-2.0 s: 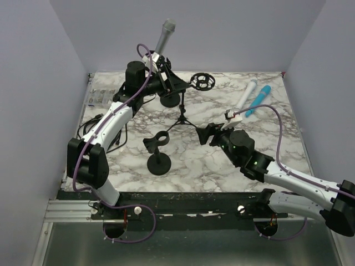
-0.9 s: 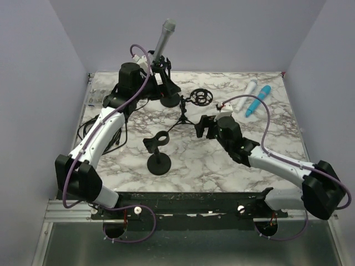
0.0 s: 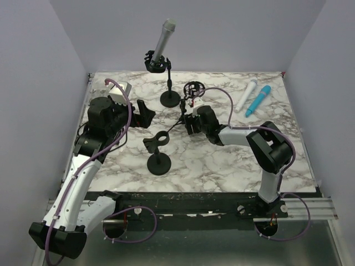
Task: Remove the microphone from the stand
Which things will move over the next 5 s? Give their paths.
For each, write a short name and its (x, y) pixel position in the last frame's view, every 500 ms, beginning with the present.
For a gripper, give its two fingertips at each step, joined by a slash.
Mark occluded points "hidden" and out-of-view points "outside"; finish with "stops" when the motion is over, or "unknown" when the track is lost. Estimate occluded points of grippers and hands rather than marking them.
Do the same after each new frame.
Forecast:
gray microphone: (163, 42) (163, 42) (163, 42) (163, 42) (163, 42) (163, 42) (163, 41) (168, 42) (178, 55) (186, 68) (187, 70)
black round-base stand with shock mount: (166, 81) (166, 81) (166, 81) (166, 81) (166, 81) (166, 81) (166, 81) (167, 84) (176, 95) (183, 105) (184, 106)
black tripod stand with shock mount: (186, 106) (176, 108) (159, 113) (153, 115) stops
robot's left gripper: (135, 107)/(154, 112) (125, 107)/(146, 110) (120, 108)/(142, 110) (120, 108)/(141, 110) (120, 108)/(141, 109) (120, 108)/(141, 110) (120, 108)/(141, 110) (117, 107)/(138, 108) (114, 107)/(135, 107) (118, 107)/(139, 108) (121, 107)/(141, 109)
robot's right gripper: (186, 126)/(196, 121) (175, 129)/(178, 126) (152, 138)/(157, 133) (164, 132)/(176, 125) (183, 103)/(196, 100) (169, 80)/(179, 78) (163, 77)/(169, 76) (166, 77)/(167, 76) (178, 90)/(179, 89) (185, 103)/(186, 102) (185, 113)/(196, 108)

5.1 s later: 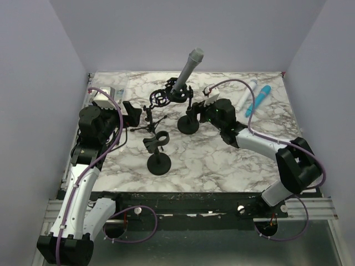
gray microphone: (187, 70) (187, 70) (187, 70) (185, 69) (184, 68) (185, 61) (214, 47) (248, 66) (265, 99) (265, 106) (265, 109)
robot's left gripper: (121, 107)/(141, 109) (122, 108)/(142, 109) (122, 108)/(142, 109) (122, 108)/(142, 109) (123, 108)/(142, 110) (123, 108)/(143, 110) (123, 108)/(143, 110) (127, 108)/(146, 111) (137, 111)/(156, 116) stops
robot's right gripper: (187, 111)/(199, 106) (188, 92)/(201, 91) (178, 80)/(187, 81) (177, 78)/(183, 78) (175, 78)/(180, 78) (176, 68)/(182, 67) (207, 49)/(214, 50) (248, 73)/(255, 75) (269, 100)/(275, 104) (262, 115)/(266, 119) (260, 111)/(264, 114)

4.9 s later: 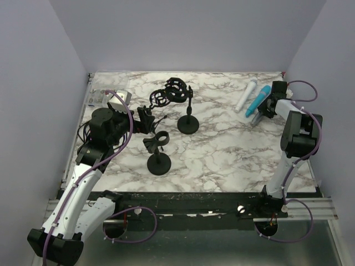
black tripod stand with shock mount: (153, 115) (153, 115) (153, 115) (153, 115) (153, 115) (153, 115) (153, 115) (150, 120) (151, 125) (155, 125) (155, 125)
robot's left gripper: (134, 111)/(154, 116) (135, 112)/(154, 117) (135, 112)/(154, 117) (135, 112)/(154, 117) (135, 112)/(154, 117) (135, 112)/(154, 117) (135, 112)/(154, 117) (135, 112)/(154, 117) (135, 112)/(154, 117) (135, 112)/(154, 117) (130, 105)/(150, 111)
robot's right gripper: (260, 111)/(265, 115) (258, 109)/(266, 116) (257, 95)/(268, 104) (208, 83)/(215, 89) (193, 87)/(197, 92) (188, 89)/(191, 92) (189, 95)/(192, 97) (188, 102)/(191, 104) (188, 101)/(192, 104) (189, 100)/(199, 105) (220, 90)/(237, 93)

